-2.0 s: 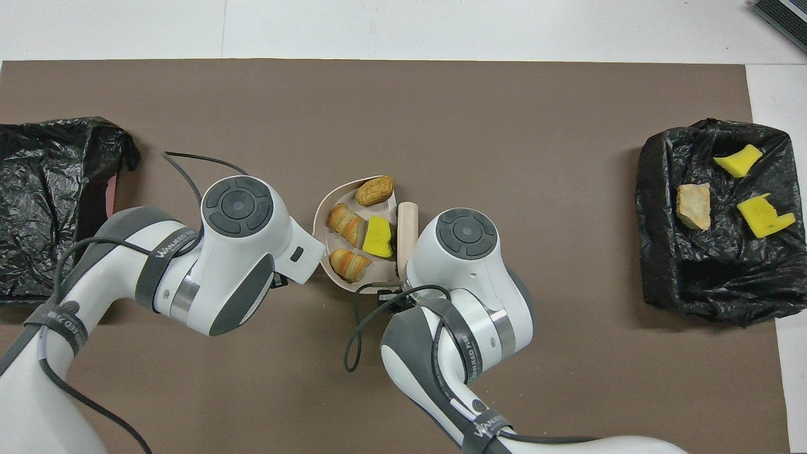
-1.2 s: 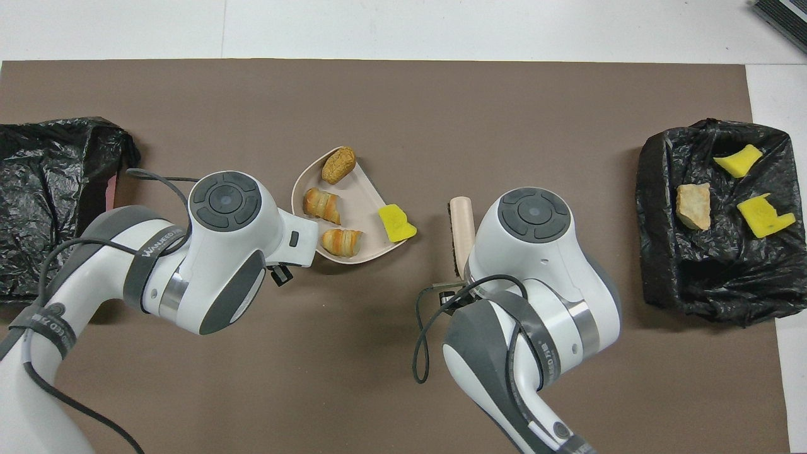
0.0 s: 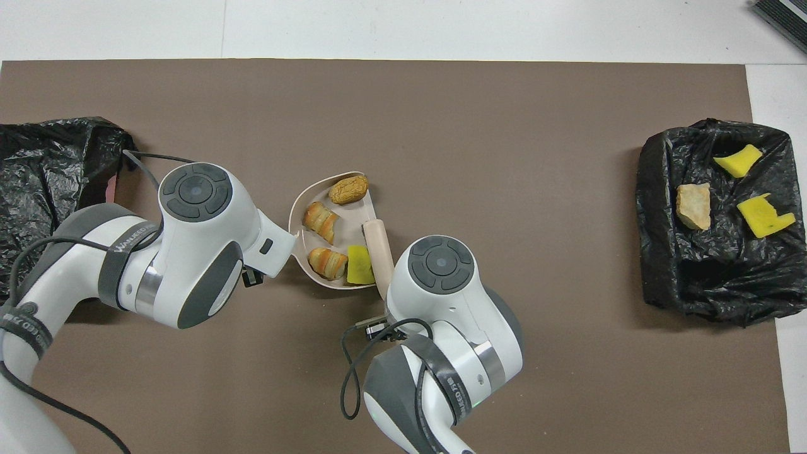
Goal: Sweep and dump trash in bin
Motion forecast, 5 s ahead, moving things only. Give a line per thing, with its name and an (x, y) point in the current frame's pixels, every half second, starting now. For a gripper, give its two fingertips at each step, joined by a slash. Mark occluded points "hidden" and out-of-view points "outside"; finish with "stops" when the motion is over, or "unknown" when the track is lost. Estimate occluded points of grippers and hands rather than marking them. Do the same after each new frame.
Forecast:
beige dustpan: (322, 235) (315, 219) (300, 205) (277, 196) (249, 189) (174, 137) (132, 132) (30, 165) (3, 224) hidden (4, 129)
beige hand brush: (388, 299) (423, 282) (426, 294) (414, 326) (397, 343) (383, 351) (381, 357) stops
brown oval nugget: (348, 189) (331, 170) (310, 156) (277, 149) (251, 143) (173, 87) (139, 79) hidden (30, 142) (48, 151) (48, 151)
striped bread piece: (320, 221) (311, 207) (293, 196) (266, 191) (240, 184) (165, 134) (131, 127) hidden hidden (44, 178) (44, 178)
striped bread piece: (328, 262) (327, 246) (317, 230) (294, 218) (270, 210) (197, 159) (164, 153) hidden (4, 219) (11, 208) (11, 208)
yellow sponge piece: (359, 265) (362, 239) (351, 217) (326, 201) (300, 192) (227, 136) (181, 131) (44, 173) (29, 206) (54, 209) (54, 209)
robot's left gripper: (254, 262)/(249, 246) (256, 261)/(247, 247) (238, 249)/(225, 239) (213, 248)/(199, 239) (186, 221)/(171, 212) (103, 198)/(88, 189) outside outside outside outside outside
robot's right gripper: (407, 331)/(394, 334) (441, 321)/(427, 323) (436, 357)/(422, 360) (409, 383)/(395, 384) (390, 384)/(377, 384) (398, 383)/(376, 383) (417, 360)/(366, 360) (504, 299)/(446, 307) (618, 241)/(562, 260) (722, 218)/(665, 239) (780, 213)/(719, 230)

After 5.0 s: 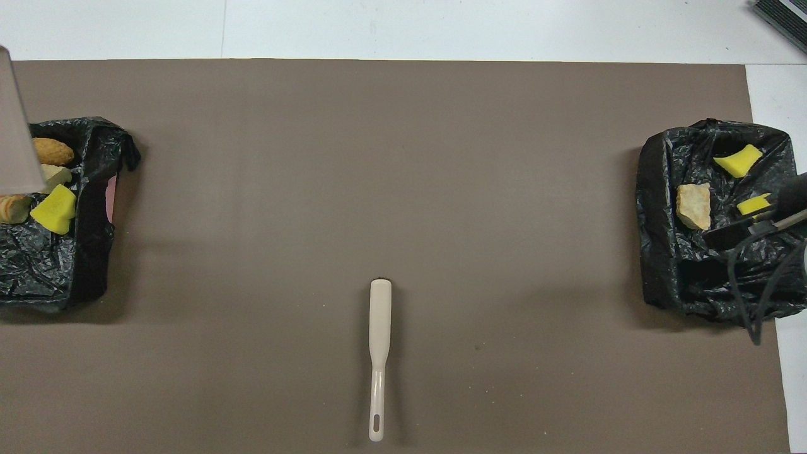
beige dustpan: (4, 129) (73, 99) (304, 149) (400, 183) (401, 191) (398, 196) stops
robot's left gripper: outside (188, 185)/(168, 174) (362, 219)/(344, 214) (391, 229)/(374, 227) (399, 240)/(372, 242) (358, 215)/(308, 222) (238, 219)/(180, 217) (154, 218)/(89, 213) (109, 215)/(33, 210) (95, 210)/(17, 207) (82, 203)/(2, 201)
robot's right gripper: (780, 212)/(718, 229) (765, 219)/(698, 228) stops

